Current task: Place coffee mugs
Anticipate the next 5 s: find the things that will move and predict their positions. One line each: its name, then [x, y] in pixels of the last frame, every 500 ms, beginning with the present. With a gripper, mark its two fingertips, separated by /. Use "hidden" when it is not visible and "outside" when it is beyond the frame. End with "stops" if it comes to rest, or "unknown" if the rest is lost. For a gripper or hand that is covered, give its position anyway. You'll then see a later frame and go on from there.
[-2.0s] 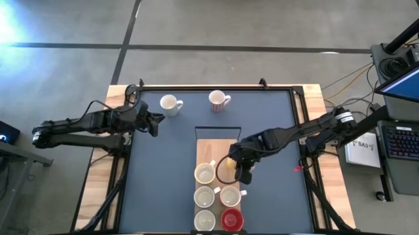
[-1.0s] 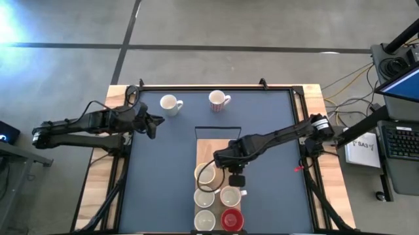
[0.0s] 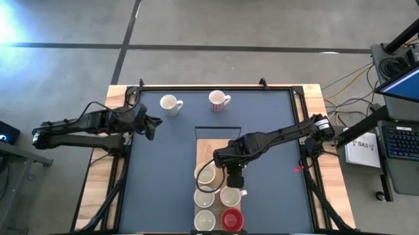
robot's left gripper: [161, 120]/[162, 121] [161, 121]/[162, 122] [161, 121]/[162, 122] [161, 121]/[162, 122] [161, 121]/[162, 122] [161, 121]/[162, 122] [161, 121]/[162, 122] [161, 121]/[162, 122] [162, 121]/[163, 122] [169, 121]/[170, 123] [168, 111]/[169, 113]
robot's right gripper: [227, 172]/[227, 169] [228, 167]/[228, 163] [227, 157]/[227, 152] [227, 159]/[227, 154] [228, 161]/[228, 160] [226, 166]/[226, 165] [226, 166]/[226, 166] [226, 165]/[226, 164] [227, 161]/[227, 158] [234, 144]/[234, 141] [240, 127]/[240, 125]

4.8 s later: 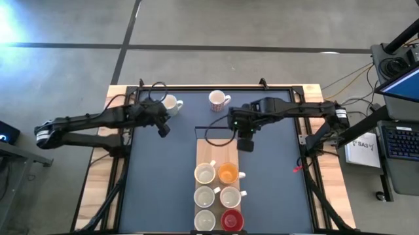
plain white mug: [170, 106] [170, 106] [170, 106] [170, 105] hidden [174, 104] [180, 128] [182, 142] [194, 144] [204, 145] [206, 146]
robot's left gripper: [170, 115]/[171, 117] [170, 110]/[171, 112] [173, 110]/[174, 112] [168, 108]/[169, 110] [172, 108]/[172, 109] [179, 110]/[179, 111] [183, 136]/[183, 136] [181, 153]/[181, 153] [192, 153]/[192, 153] [203, 155]/[203, 155] [206, 156]/[206, 156]
robot's right gripper: [238, 134]/[238, 131] [241, 121]/[241, 119] [244, 120]/[244, 117] [247, 118]/[247, 115] [250, 118]/[250, 115] [253, 118]/[253, 115] [250, 117]/[251, 114] stops

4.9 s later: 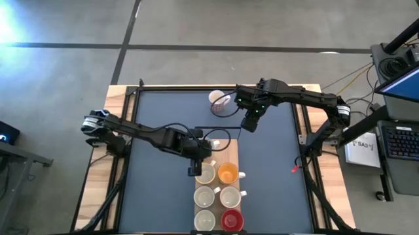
robot's left gripper: [206, 156]/[206, 156] [206, 156]/[206, 157] [208, 156]/[208, 157] [208, 152]/[208, 154] [207, 143]/[207, 144] [195, 122]/[196, 124] [184, 103]/[185, 104] [168, 94]/[169, 95] [155, 87]/[157, 88] [149, 97]/[151, 98] [153, 102]/[154, 103]
robot's right gripper: [248, 116]/[249, 114] [242, 114]/[243, 112] [235, 111]/[237, 108] [233, 109]/[234, 107] [233, 109]/[234, 107] [227, 105]/[228, 103] [223, 103]/[224, 101] [226, 102]/[227, 99] [230, 106]/[231, 104] [239, 94]/[239, 93] [235, 95]/[235, 91]

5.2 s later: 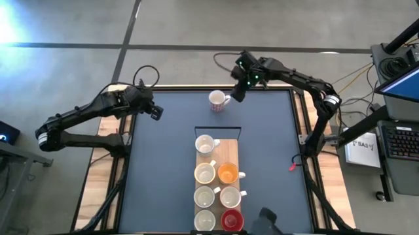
white mug with red pattern: [218, 101] [218, 101] [219, 101] [219, 101] [223, 102] [229, 105] [234, 108] stops
robot's right gripper: [232, 90]/[234, 86] [222, 93]/[226, 92] [222, 95]/[225, 93] [223, 95]/[225, 93] [226, 93]/[226, 93] [228, 94]/[228, 94] [238, 100]/[238, 100] [236, 100]/[236, 99] [235, 101]/[236, 99] [234, 102]/[234, 102] [232, 96]/[233, 94]

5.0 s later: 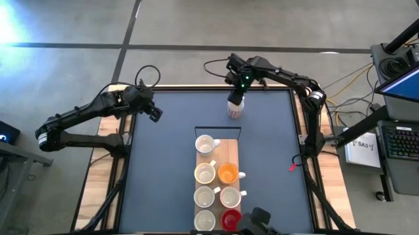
white mug with red pattern: [236, 108] [236, 108] [235, 108] [245, 110] [254, 121] [245, 141] [235, 145] [229, 147] stops
robot's right gripper: [232, 96]/[233, 94] [233, 100]/[235, 97] [234, 99]/[234, 99] [244, 100]/[244, 100] [256, 111]/[256, 111] [248, 136]/[248, 136] [238, 141]/[238, 140] [231, 142]/[231, 142] [231, 146]/[231, 145] stops

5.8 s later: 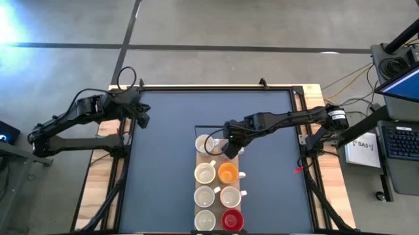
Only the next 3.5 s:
robot's left gripper: [150, 106]/[151, 107] [150, 107]/[151, 107] [148, 106]/[149, 107] [159, 104]/[160, 105] [172, 107]/[173, 108] [177, 114]/[177, 114] [182, 116]/[182, 116] [177, 120]/[177, 120]
robot's right gripper: [229, 145]/[231, 143] [231, 143]/[233, 140] [238, 126]/[240, 123] [249, 125]/[250, 122] [253, 132]/[254, 130] [253, 137]/[253, 135] stops

